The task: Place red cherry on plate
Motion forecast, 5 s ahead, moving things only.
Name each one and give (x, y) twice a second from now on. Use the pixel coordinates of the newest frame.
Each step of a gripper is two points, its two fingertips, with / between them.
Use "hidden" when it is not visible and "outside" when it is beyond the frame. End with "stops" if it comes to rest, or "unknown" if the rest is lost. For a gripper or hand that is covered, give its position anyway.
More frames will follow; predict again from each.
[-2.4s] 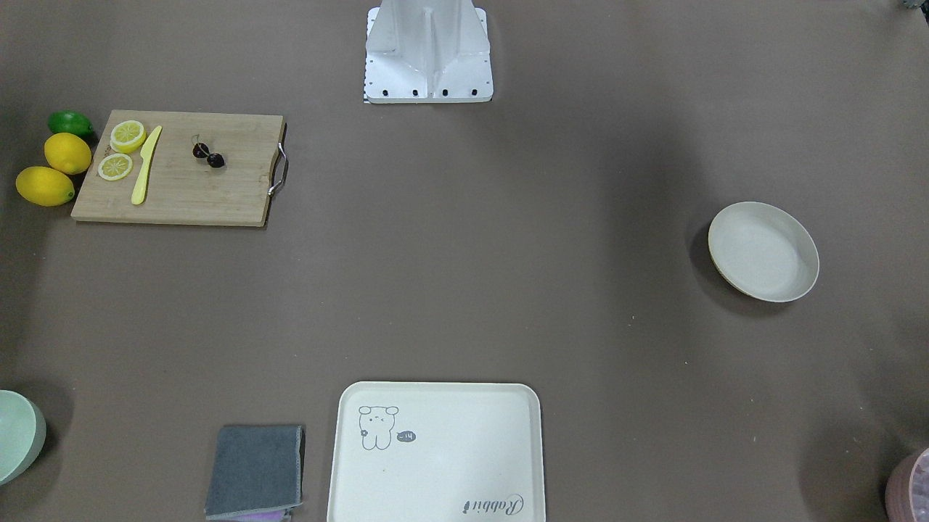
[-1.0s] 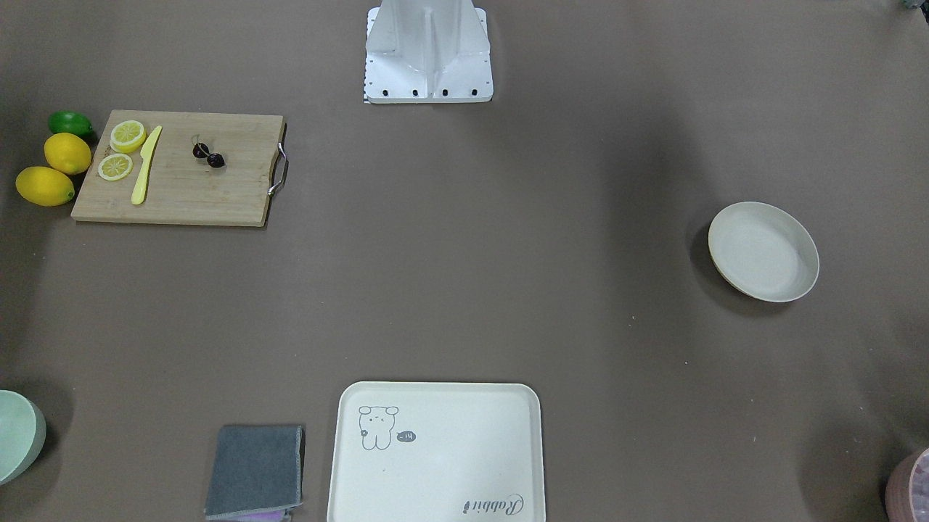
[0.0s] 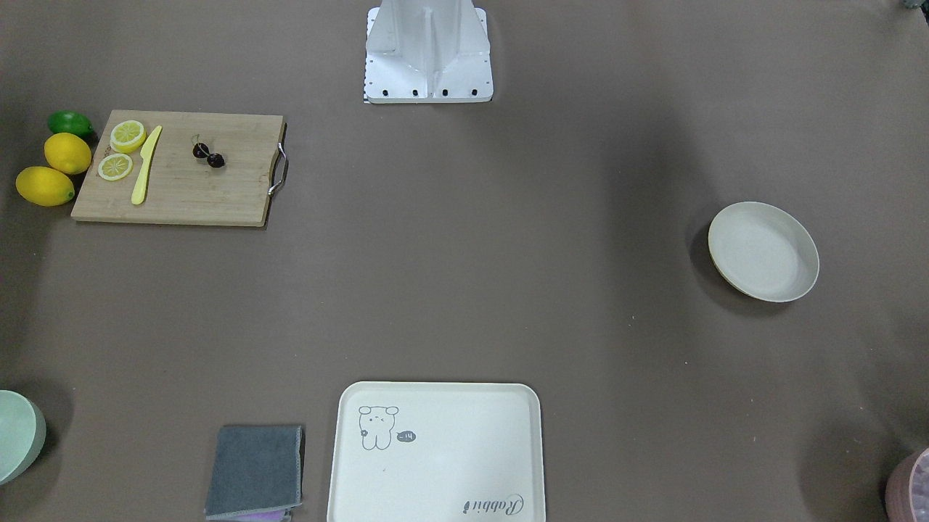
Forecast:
cream round plate: (764, 252) (764, 252) (764, 252) (764, 252) (764, 252) (764, 252) (764, 252) (764, 252) (764, 257) (764, 268) (765, 278)
robot's left gripper: outside outside outside (909, 254)/(863, 241) (848, 254)/(807, 241) (835, 253)/(796, 240) (826, 252)/(793, 241) (814, 257)/(793, 250) (810, 265)/(792, 259) (813, 268)/(811, 267) (818, 282)/(817, 281)

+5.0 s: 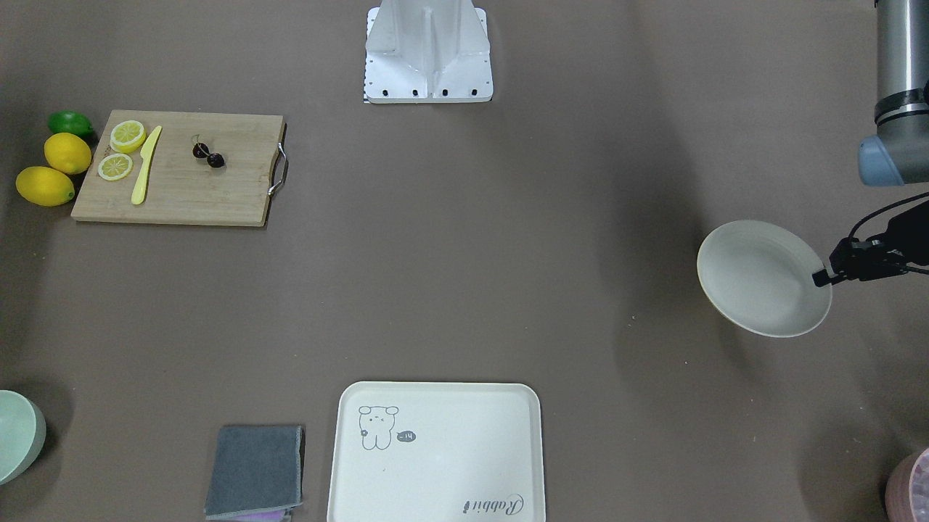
cream round plate: (765, 278) (645, 286) (565, 276) (490, 263) (422, 251) stops
robot's left gripper: (816, 283)/(814, 282) (684, 283)/(681, 283) (544, 261)/(542, 261) (491, 244)/(489, 244) (478, 241)/(472, 241) (515, 256)/(474, 252) (552, 283)/(505, 278) stops
robot's right gripper: outside outside outside (104, 188)/(42, 191) (177, 178)/(121, 179) (210, 172)/(156, 171) (217, 160)/(167, 160) (233, 152)/(185, 151) (228, 151)/(192, 150) (221, 150)/(189, 149) (217, 147)/(189, 146)

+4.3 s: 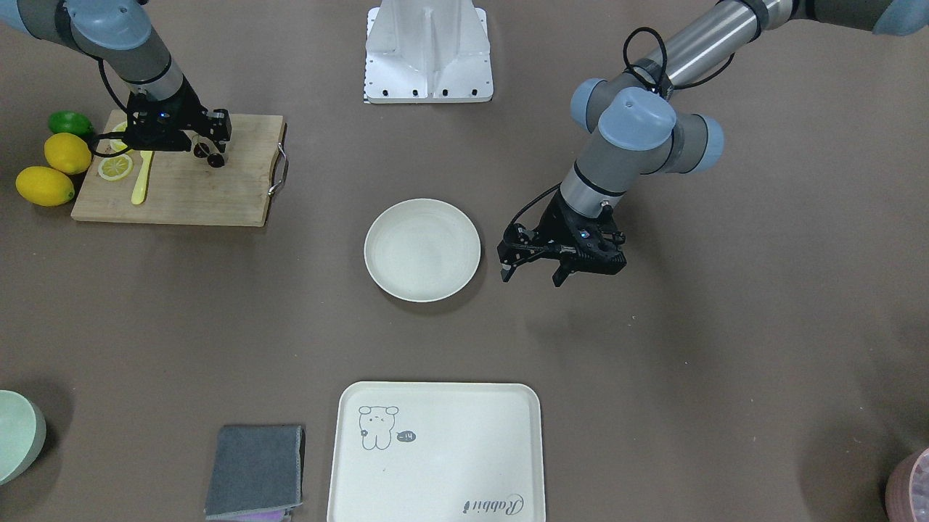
pair of dark red cherries: (208, 154) (208, 154) (208, 155) (229, 157) (262, 160) (338, 175) (388, 214) (425, 243) (433, 249) stops
robot's left gripper: (553, 284)/(505, 279) (552, 284)/(505, 279) (552, 284)/(504, 278) (572, 295)/(523, 291) (710, 331)/(655, 321) (844, 332)/(784, 324) outside/(905, 305) outside outside outside outside
robot's right gripper: (222, 150)/(191, 149) (218, 148)/(188, 147) (204, 148)/(202, 148) (208, 146)/(206, 145) (260, 154)/(258, 154) (340, 163)/(338, 163) (398, 201)/(397, 201) (421, 238)/(420, 238) (433, 238)/(413, 238) (343, 244)/(284, 245) (100, 227)/(30, 234)

